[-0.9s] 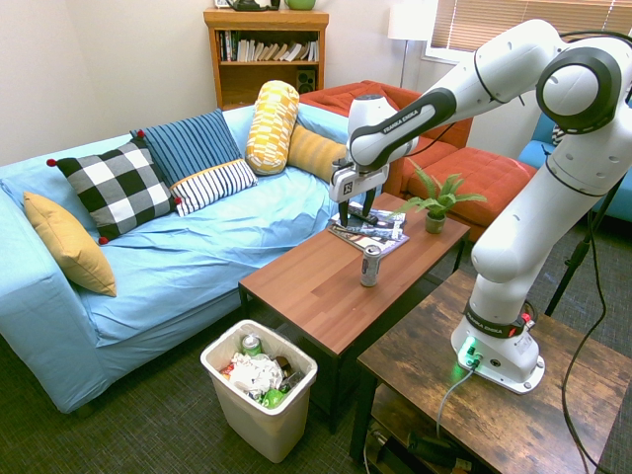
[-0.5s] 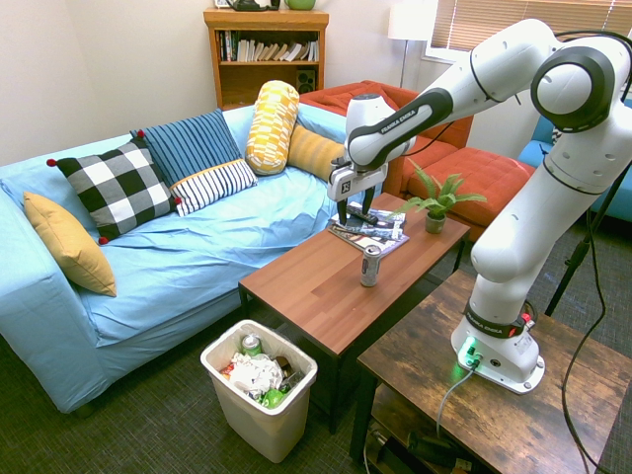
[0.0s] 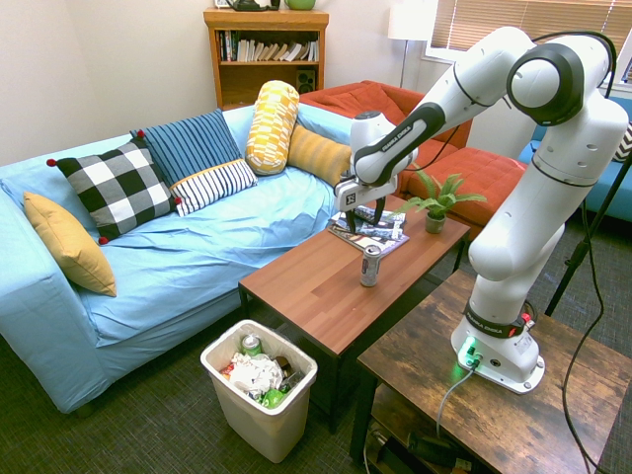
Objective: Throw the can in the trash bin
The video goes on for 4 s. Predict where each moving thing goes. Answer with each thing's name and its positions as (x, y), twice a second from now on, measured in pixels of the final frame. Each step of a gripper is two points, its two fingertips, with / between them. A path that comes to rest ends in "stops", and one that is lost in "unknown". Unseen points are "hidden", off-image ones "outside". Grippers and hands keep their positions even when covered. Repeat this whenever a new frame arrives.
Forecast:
silver can: (370, 266) (370, 266) (370, 266) (370, 266) (372, 266) (370, 263) (336, 264) (280, 292) (256, 328)
robot gripper: (353, 233)/(376, 224) (361, 249)/(385, 242) (362, 261)/(385, 253) (358, 267)/(382, 260) (361, 266)/(380, 260) (360, 262)/(375, 257) (326, 264)/(342, 256) (267, 292)/(284, 282) (244, 329)/(262, 317)

